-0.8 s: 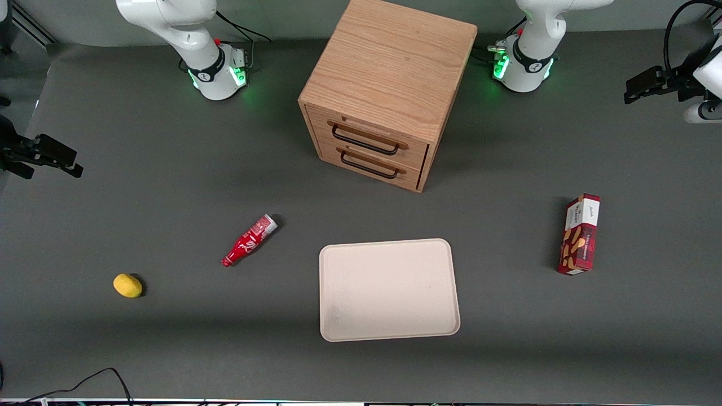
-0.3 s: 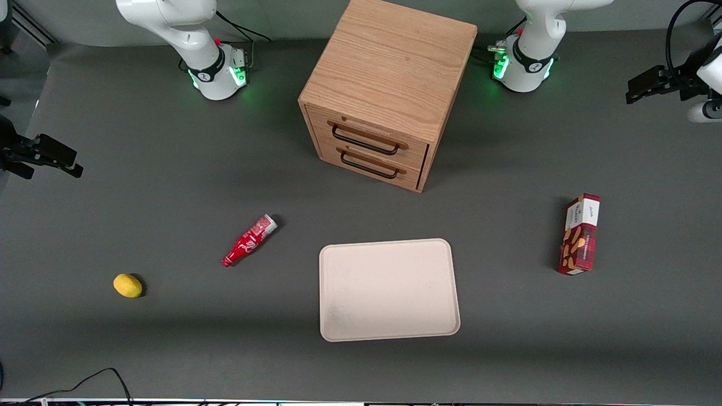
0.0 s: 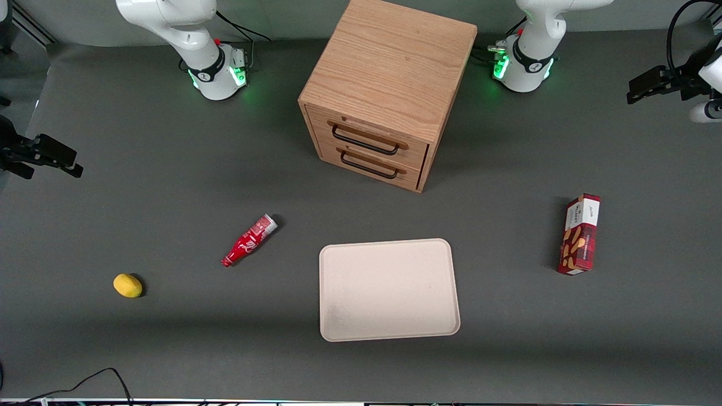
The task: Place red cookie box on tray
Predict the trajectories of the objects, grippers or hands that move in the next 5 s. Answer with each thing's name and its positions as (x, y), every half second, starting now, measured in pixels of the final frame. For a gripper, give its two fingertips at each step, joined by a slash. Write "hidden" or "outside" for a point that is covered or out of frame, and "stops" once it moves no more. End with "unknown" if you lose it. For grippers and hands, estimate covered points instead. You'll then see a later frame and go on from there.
red cookie box: (580, 235) (580, 235) (580, 235) (580, 235) (580, 235) (580, 235) (591, 232) (609, 228) (606, 229) (550, 247) (495, 264)
gripper: (629, 100)/(679, 97) (656, 97)/(708, 93) (668, 140)/(715, 146) (604, 194)/(638, 203) (571, 219)/(601, 228) (564, 228)/(592, 236) (572, 231)/(581, 234) (586, 234)/(594, 237) (614, 214)/(624, 216) (521, 209)/(532, 208) (466, 253)/(476, 252)

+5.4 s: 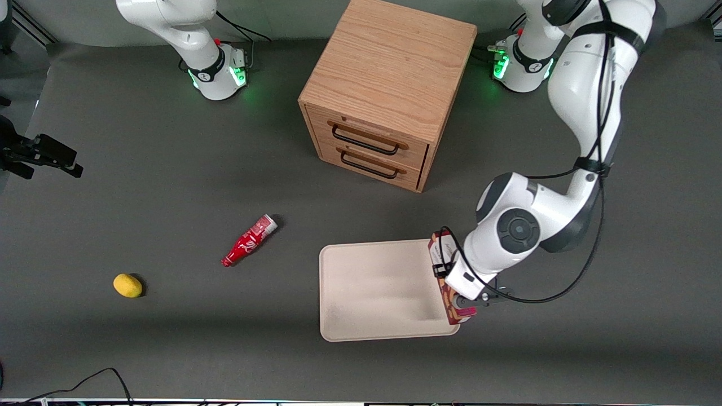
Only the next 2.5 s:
gripper: (446, 275)/(455, 274) (438, 273)/(447, 272) (435, 274)/(454, 272) (436, 277)/(469, 274) (491, 257)/(531, 248) (601, 192)/(648, 186)

